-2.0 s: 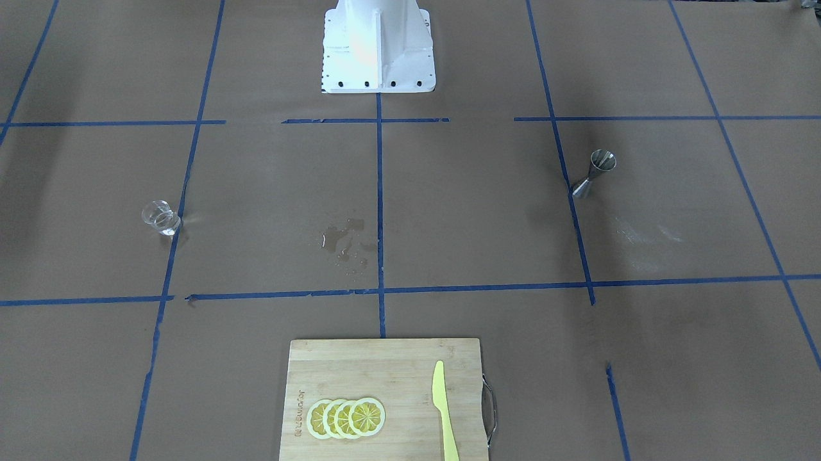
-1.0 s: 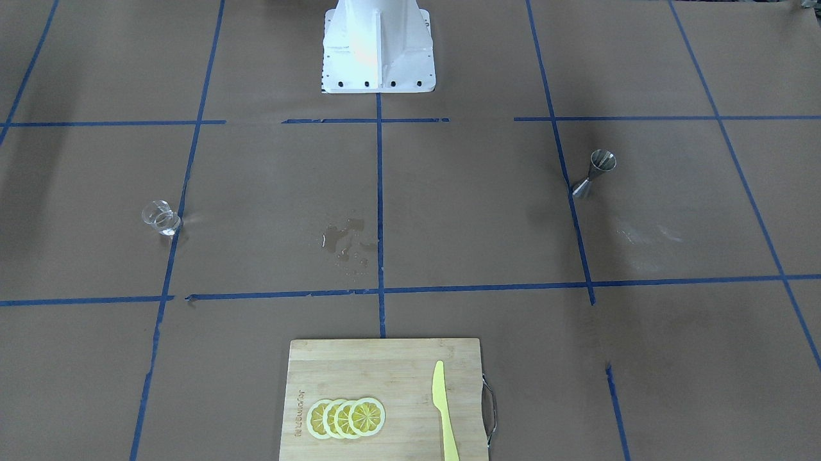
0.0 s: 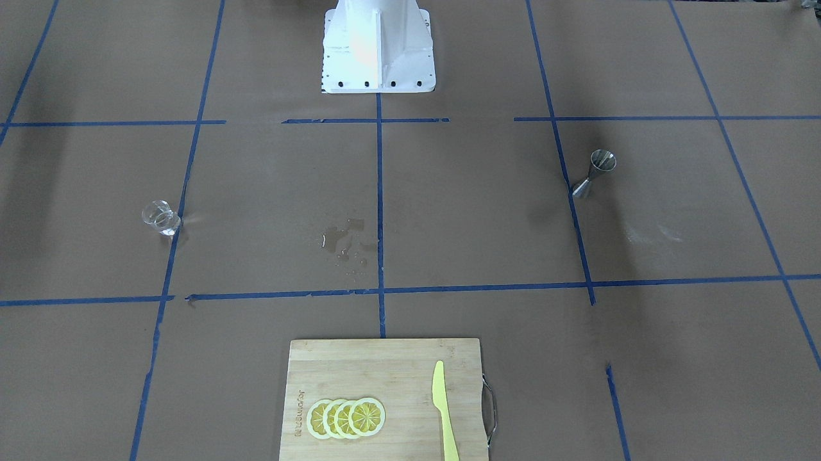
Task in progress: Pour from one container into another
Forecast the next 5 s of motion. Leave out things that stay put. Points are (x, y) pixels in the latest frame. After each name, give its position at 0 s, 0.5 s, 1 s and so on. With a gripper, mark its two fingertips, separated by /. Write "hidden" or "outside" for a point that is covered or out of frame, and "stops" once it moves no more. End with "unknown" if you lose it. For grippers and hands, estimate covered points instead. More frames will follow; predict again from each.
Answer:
robot's left gripper: outside outside outside/(789, 184) (743, 197)/(682, 173) (696, 165)/(640, 152) (664, 157)/(615, 153) (665, 163)/(617, 164) (645, 167)/(599, 166) (635, 168)/(590, 167) (626, 172)/(583, 171) (619, 174)/(577, 173)

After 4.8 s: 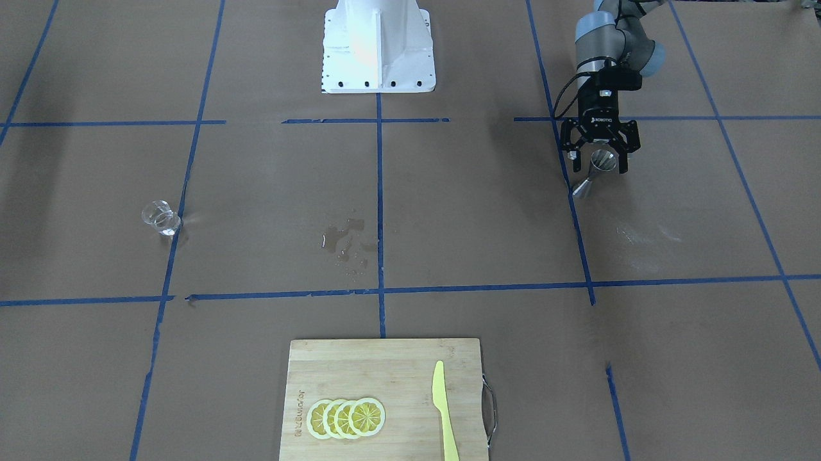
steel jigger: (594, 173) (594, 173) (594, 173) (594, 173) (595, 171) (596, 168) (584, 161) (547, 145) (509, 128) (447, 122) (387, 122)
robot's left gripper: (622, 174)/(580, 173) (612, 177)/(571, 176) (605, 183)/(576, 182) (606, 183)/(579, 182) (604, 184)/(582, 183) (597, 184)/(588, 184) (595, 172)/(585, 171) (549, 149)/(538, 146) (495, 139)/(487, 133) (442, 144)/(437, 137) (382, 136)/(379, 127)

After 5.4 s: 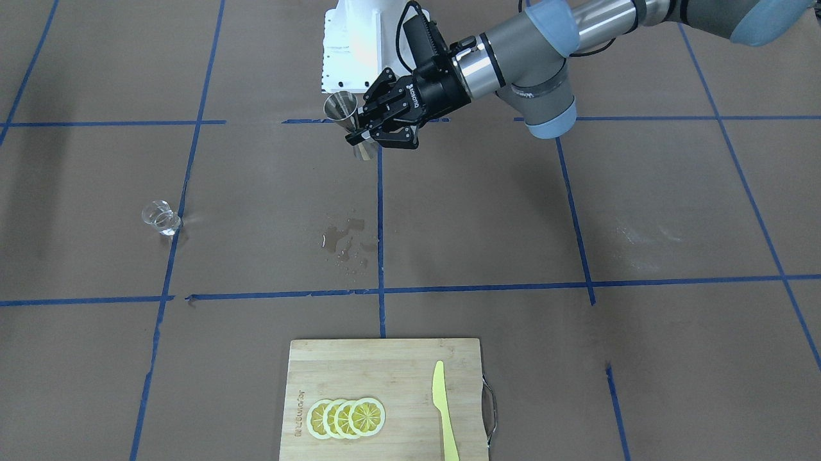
robot's right gripper: outside outside (14, 131)/outside (104, 147)/(49, 150) (162, 164)/(108, 163) (175, 179)/(121, 176) (159, 196)/(108, 196) (172, 204)/(121, 203) (183, 217)/(133, 215) (185, 225)/(136, 223) (182, 228)/(134, 225)

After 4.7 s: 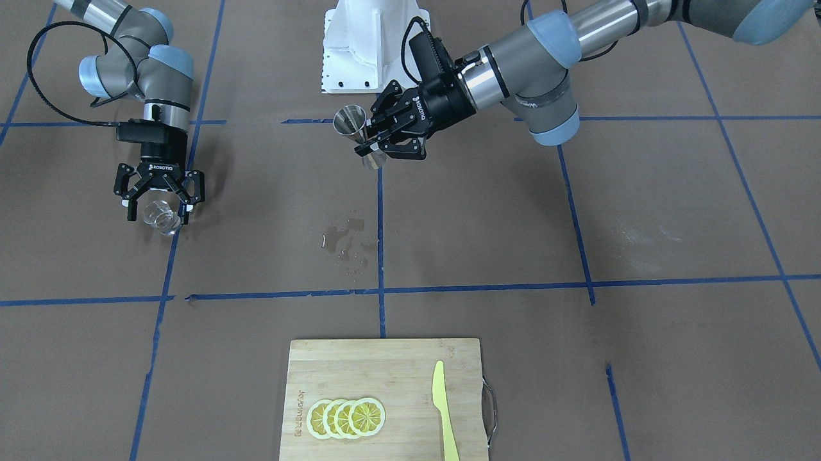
small clear glass cup: (162, 218) (162, 218) (162, 217) (162, 217) (172, 204) (176, 196) (170, 196) (166, 196) (167, 196) (184, 184) (216, 160)
robot's right gripper: (184, 227)/(135, 224) (180, 230)/(136, 227) (175, 232)/(142, 230) (172, 232)/(146, 231) (186, 220)/(160, 221) (194, 202)/(167, 207) (187, 204)/(158, 210) (182, 210)/(152, 216) (180, 208)/(148, 215) (202, 195)/(170, 202) (223, 168)/(189, 176)

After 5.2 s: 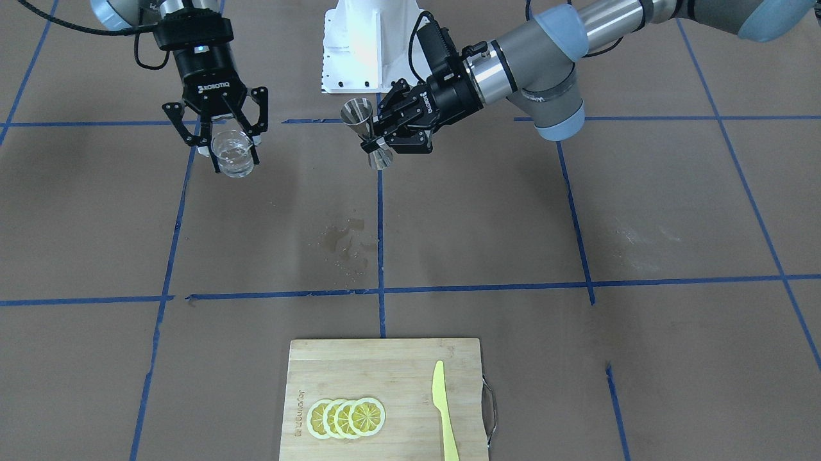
small clear glass cup: (232, 149) (253, 134) (274, 119) (287, 115) (297, 114) (304, 111) (308, 107) (311, 103) (314, 101) stops
robot's right gripper: (253, 162)/(220, 170) (284, 144)/(249, 152) (305, 127)/(269, 133) (313, 126)/(279, 129) (320, 126)/(287, 128) (328, 123)/(297, 123) (331, 119)/(301, 118) (333, 117)/(304, 114) (337, 113)/(309, 109) stops

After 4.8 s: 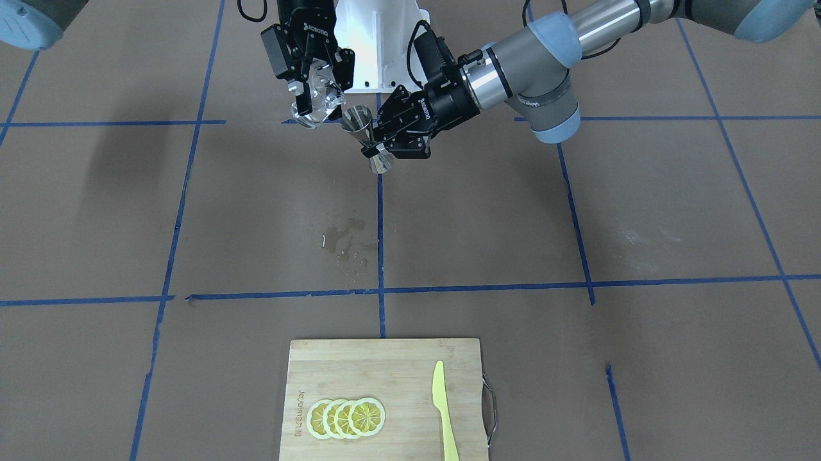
robot's right gripper: (338, 113)/(312, 108) (337, 119)/(312, 112) (343, 114)/(320, 105) (343, 117)/(321, 108) (341, 117)/(320, 107) (341, 117)/(321, 106) (341, 117)/(322, 106) (339, 117)/(322, 105) (339, 117)/(322, 105) (339, 116)/(322, 104) (346, 110)/(326, 99)

